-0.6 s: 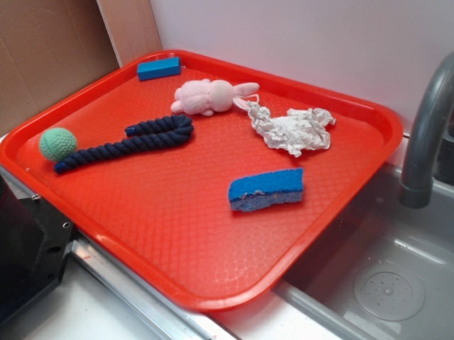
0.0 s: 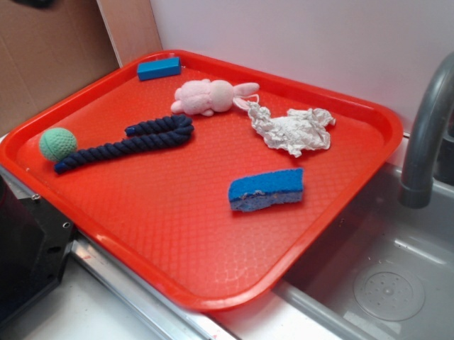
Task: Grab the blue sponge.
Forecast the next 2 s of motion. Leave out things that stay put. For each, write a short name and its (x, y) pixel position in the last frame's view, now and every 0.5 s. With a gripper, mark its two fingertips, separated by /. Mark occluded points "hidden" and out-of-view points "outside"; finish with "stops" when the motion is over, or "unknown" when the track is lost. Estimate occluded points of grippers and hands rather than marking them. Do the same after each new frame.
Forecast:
blue sponge: (266, 189) (266, 189) (266, 189) (269, 193) (271, 197)
black robot gripper: outside (224, 171)/(196, 119) (218, 237)/(204, 170) (233, 240)/(219, 177) (249, 244)/(235, 185)

